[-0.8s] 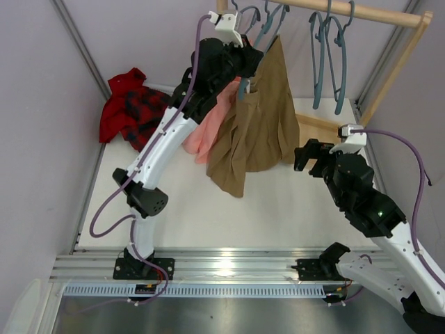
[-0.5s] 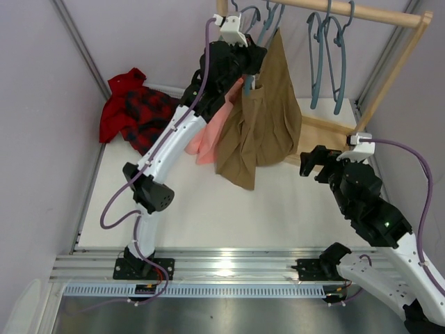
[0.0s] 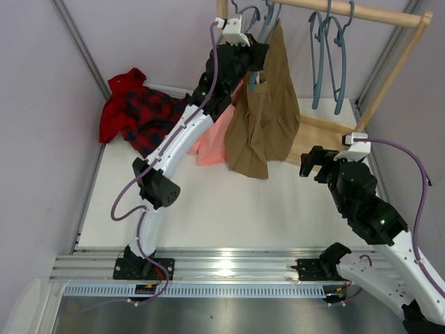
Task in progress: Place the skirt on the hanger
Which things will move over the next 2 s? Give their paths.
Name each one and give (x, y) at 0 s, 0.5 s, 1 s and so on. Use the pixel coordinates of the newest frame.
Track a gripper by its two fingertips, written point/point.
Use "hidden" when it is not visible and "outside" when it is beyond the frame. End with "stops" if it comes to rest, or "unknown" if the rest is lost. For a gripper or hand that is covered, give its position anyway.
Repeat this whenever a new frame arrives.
robot's left gripper: (265, 45)/(267, 45) (266, 49)/(268, 49) (243, 32)/(268, 35) (166, 43)/(197, 48) (150, 159)/(175, 158)
robot's right gripper: (303, 154)/(332, 157) (310, 150)/(339, 154) (312, 148)/(341, 152) (313, 141)/(343, 139) (280, 163)/(303, 160)

